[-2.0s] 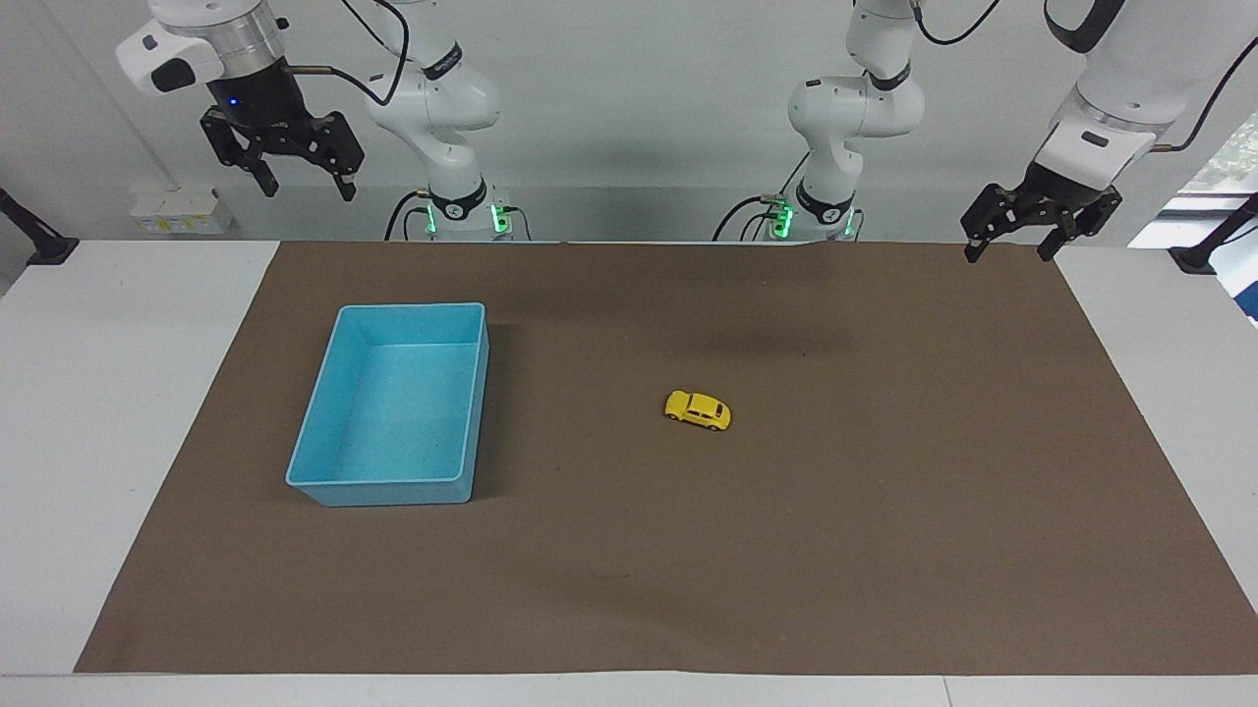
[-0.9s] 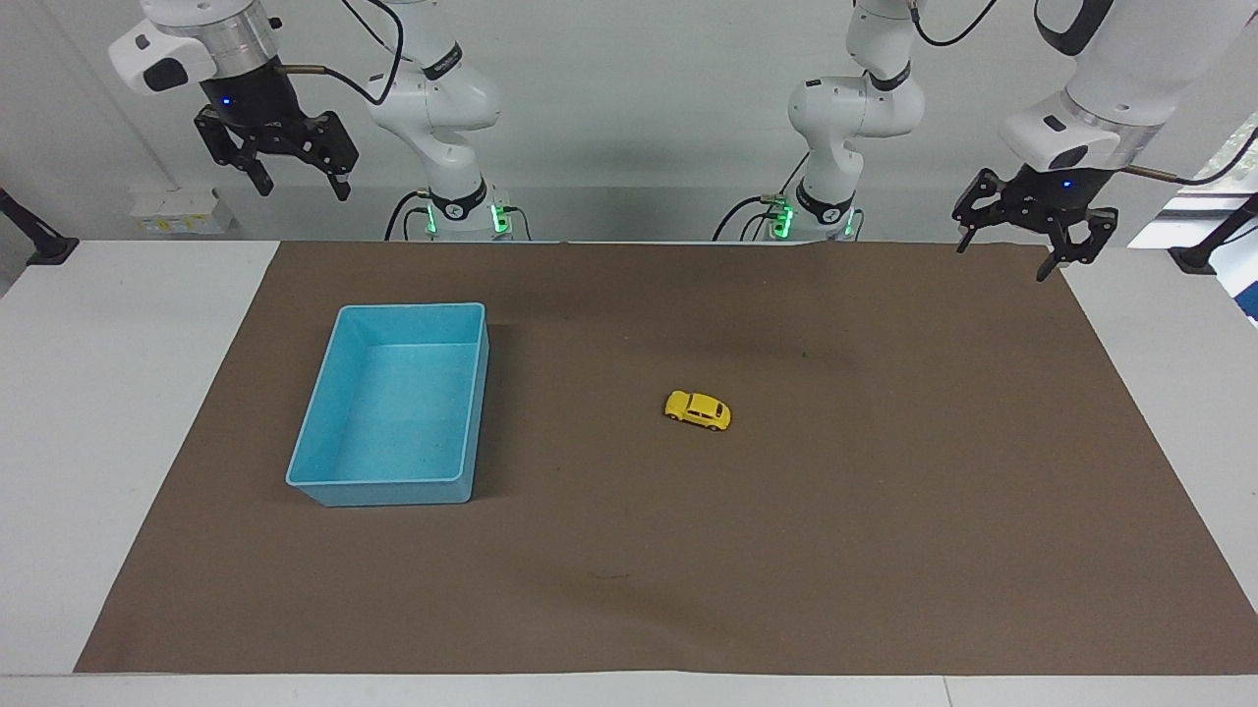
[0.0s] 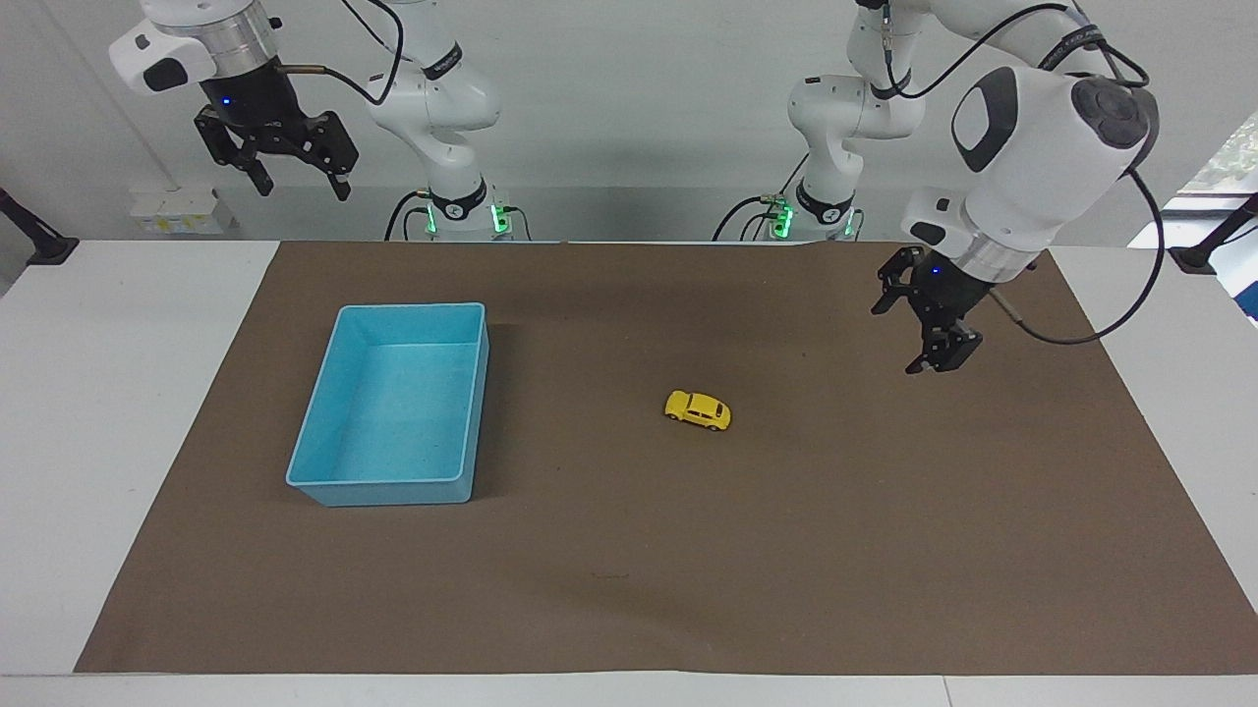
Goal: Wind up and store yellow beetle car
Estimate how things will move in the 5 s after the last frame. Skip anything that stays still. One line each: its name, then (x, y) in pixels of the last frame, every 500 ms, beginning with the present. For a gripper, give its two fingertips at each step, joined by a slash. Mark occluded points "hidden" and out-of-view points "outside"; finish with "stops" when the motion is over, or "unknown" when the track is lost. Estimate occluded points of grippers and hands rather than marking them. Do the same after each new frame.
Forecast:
yellow beetle toy car: (698, 410) (698, 410) (698, 410) (698, 410) (697, 408) (699, 399) (719, 394) (765, 400) (801, 406) (737, 401) (582, 384)
robot's left gripper: (878, 317)/(910, 371) (788, 372)/(801, 425) (728, 382)/(733, 429) (700, 378)/(701, 423) (694, 387)/(695, 420) (687, 384)/(692, 405) (717, 383)/(721, 404) (761, 390)/(766, 411) (811, 399)/(817, 420) (829, 372)/(846, 418) (883, 359)/(936, 396)

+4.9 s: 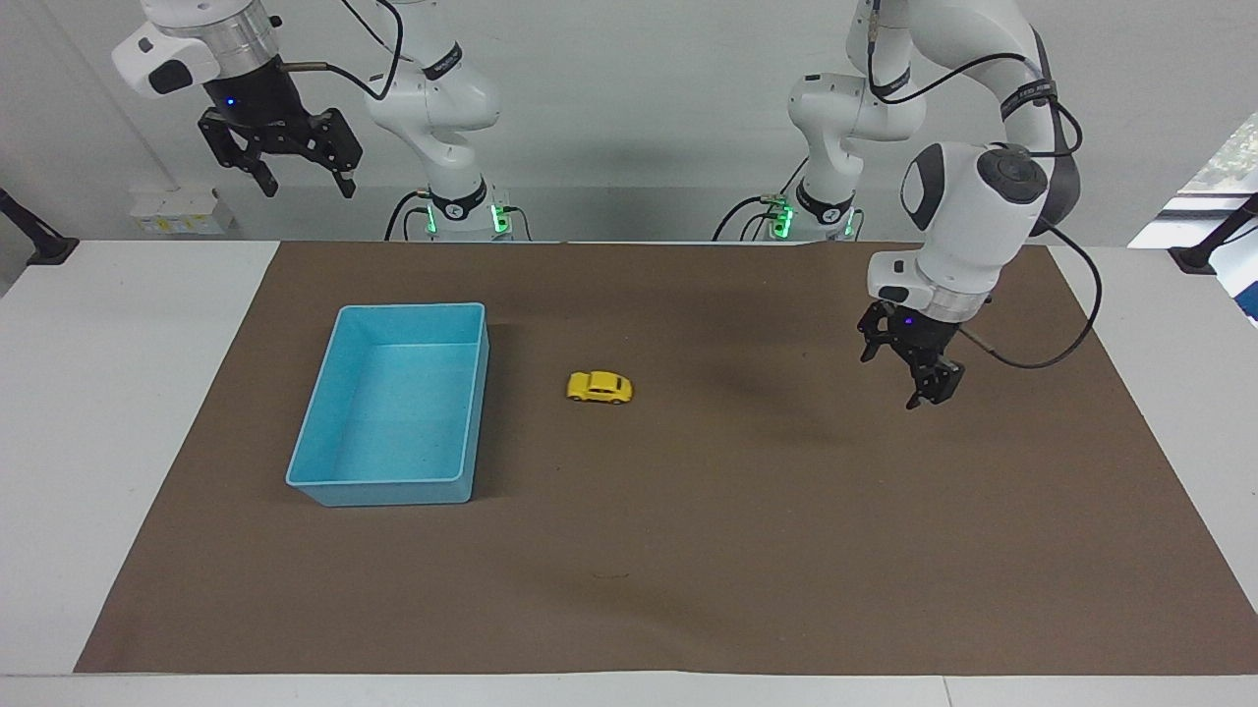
yellow beetle toy car: (600, 387) (533, 377) (518, 377) stops
robot's left gripper: (868, 362)/(911, 404) (906, 354)/(976, 371) (972, 310)/(1043, 318) (971, 277)/(1041, 282) (972, 272)/(1041, 276) (975, 258)/(1044, 263) (976, 258)/(1044, 262) (964, 245)/(1031, 249) (977, 241)/(1043, 245) stops
robot's right gripper: (274, 190)/(347, 192) (288, 196)/(364, 180) (335, 206)/(397, 170) (378, 244)/(416, 197) (444, 289)/(467, 241) (478, 330)/(492, 284) (489, 351)/(499, 306) (503, 366)/(510, 323) (507, 383)/(513, 340) (515, 385)/(518, 358) (518, 383)/(520, 362)

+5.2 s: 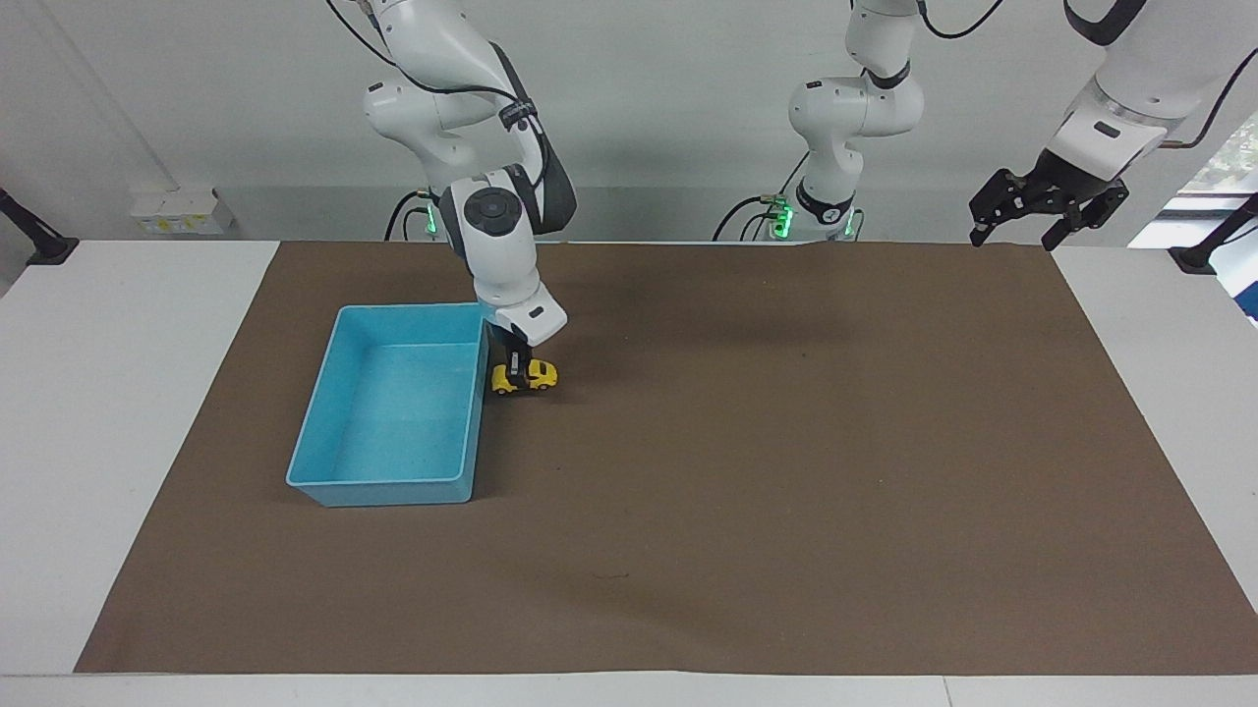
yellow beetle toy car: (525, 375) (519, 363) (452, 356) (402, 361) (400, 373) (408, 393) (413, 403) stops
robot's right gripper: (522, 384)/(524, 362) (524, 368)/(526, 345) (452, 363)/(458, 339) (398, 370)/(405, 346) (395, 383)/(402, 361) (406, 401)/(411, 379) (408, 412)/(415, 385) (399, 416)/(410, 369) (372, 381)/(397, 332) (335, 329)/(388, 290) (331, 313)/(399, 292)

